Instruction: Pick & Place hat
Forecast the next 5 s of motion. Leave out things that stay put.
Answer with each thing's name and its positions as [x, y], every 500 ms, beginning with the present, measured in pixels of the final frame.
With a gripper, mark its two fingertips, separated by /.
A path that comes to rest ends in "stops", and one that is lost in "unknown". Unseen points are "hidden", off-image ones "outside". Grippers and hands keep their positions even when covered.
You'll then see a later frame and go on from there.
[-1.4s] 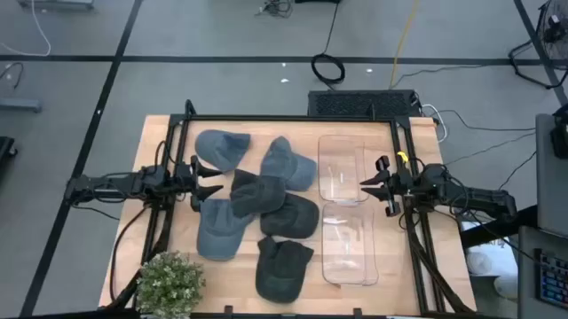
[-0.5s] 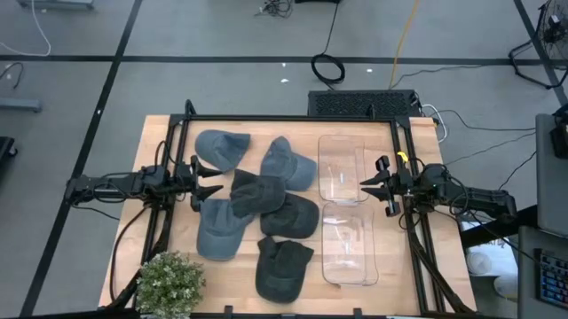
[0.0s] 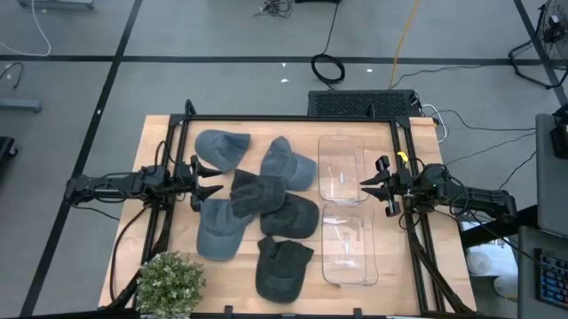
robot's left gripper: [224, 174]/[224, 187] [219, 164]/[219, 177] [225, 178]/[224, 188] [223, 198]/[231, 199] [228, 203]/[235, 199] [236, 189]/[241, 185] [241, 192]/[247, 190] [252, 196]/[253, 208] [241, 182]/[241, 196] [246, 186]/[246, 198] [247, 185]/[247, 187]

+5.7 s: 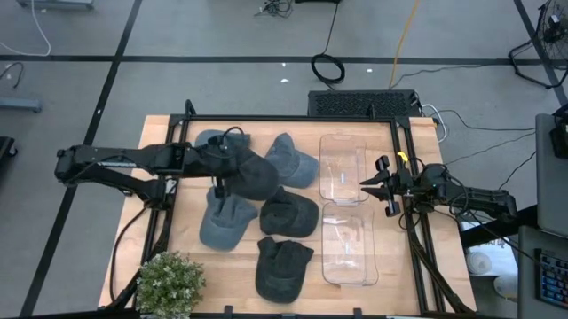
black cap: [250, 175] [249, 176] [249, 177] [251, 181] [255, 195] [257, 193] stops
robot's left gripper: [241, 166]/[241, 167] [240, 167]/[240, 167] [240, 167]/[240, 167] [244, 175]/[244, 175] [252, 180]/[251, 180] [253, 181]/[253, 182] [253, 180]/[253, 181] stops
robot's right gripper: [358, 191]/[358, 187] [358, 191]/[358, 187] [358, 191]/[358, 187] [358, 191]/[358, 187] [358, 191]/[357, 187] [358, 189]/[357, 185] [360, 185]/[359, 181] [362, 168]/[361, 166] [365, 153]/[365, 151] [304, 173]/[305, 164] [282, 187]/[282, 180]

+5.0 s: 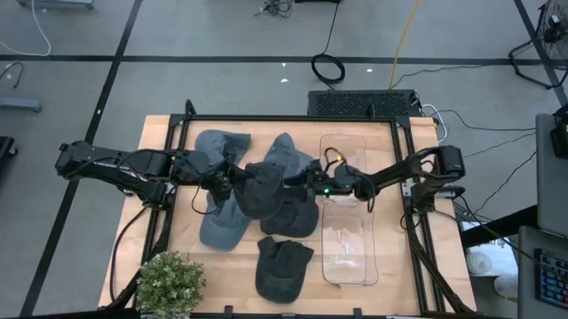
black cap: [259, 190] [257, 190] [265, 187] [284, 179] [318, 171] [337, 166] [333, 170] [334, 171] [341, 170] [345, 171] [345, 173]
robot's left gripper: [254, 176]/[254, 177] [254, 176]/[254, 177] [252, 175]/[252, 179] [241, 171]/[240, 176] [242, 183]/[240, 188] [247, 180]/[247, 184] stops
robot's right gripper: [281, 189]/[281, 181] [270, 193]/[269, 187] [272, 194]/[272, 193] [296, 192]/[296, 192] [330, 184]/[330, 184] [350, 172]/[350, 172] [340, 178]/[340, 178] [339, 181]/[339, 181] [338, 180]/[341, 175] [340, 181]/[344, 176] [356, 183]/[363, 180]

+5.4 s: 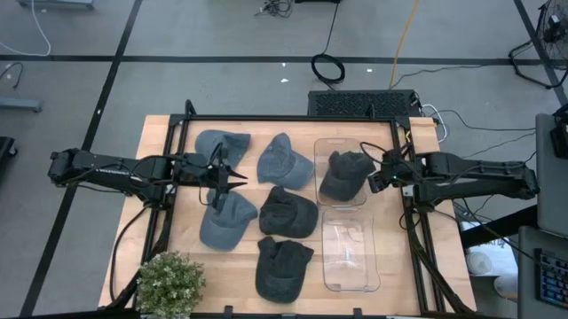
black cap: [345, 175] [344, 175] [344, 175] [344, 173] [339, 172] [334, 175] [333, 175] [332, 175] [331, 175] [330, 169] [330, 167]
robot's right gripper: [373, 178]/[382, 175] [352, 167]/[358, 158] [350, 173]/[353, 162] [348, 172]/[352, 165] [340, 173]/[340, 173] [342, 175]/[342, 175] [340, 174]/[340, 174] [340, 173]/[342, 165] [336, 182]/[337, 181] [340, 179]/[340, 179] [335, 174]/[335, 174]

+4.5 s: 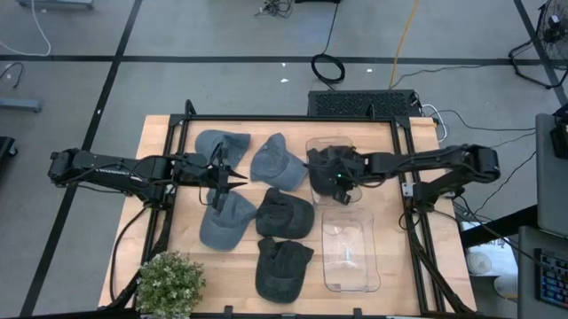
robot's left gripper: [248, 178]/[248, 183] [248, 178]/[248, 183] [248, 178]/[248, 183] [248, 178]/[248, 183] [248, 179]/[248, 183] [248, 178]/[248, 183] [249, 178]/[249, 182] [258, 179]/[258, 184] [266, 182]/[266, 186] [270, 194]/[269, 204] [270, 215]/[267, 232]
robot's right gripper: [340, 179]/[340, 179] [335, 174]/[335, 174] [324, 167]/[324, 167] [310, 187]/[310, 187] [310, 211]/[310, 211] [333, 217]/[333, 217] [355, 199]/[355, 199] [351, 203]/[351, 203] [349, 200]/[349, 200] stops

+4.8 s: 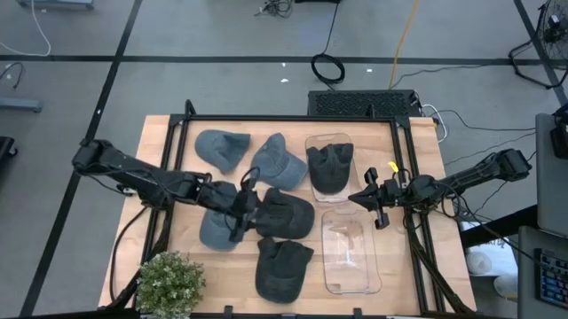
black cap: [285, 215] [285, 215] [285, 215] [285, 215] [285, 215] [284, 215] [286, 207] [303, 189] [316, 189] [321, 197] [327, 198]
robot's left gripper: [271, 211]/[267, 227] [267, 223]/[264, 239] [262, 230]/[259, 246] [271, 225]/[268, 239] [269, 217]/[267, 232] [268, 219]/[266, 229] [261, 211]/[261, 211] [285, 177]/[284, 177] [299, 178]/[299, 178] [302, 186]/[302, 186] [304, 186]/[303, 189]
robot's right gripper: [348, 200]/[348, 200] [348, 199]/[348, 199] [348, 199]/[348, 199] [348, 199]/[348, 199] [348, 199]/[348, 199] [348, 199]/[348, 199] [348, 196]/[348, 196] [346, 188]/[346, 187] [343, 202]/[339, 191] [337, 203]/[334, 193] [336, 213]/[335, 212]

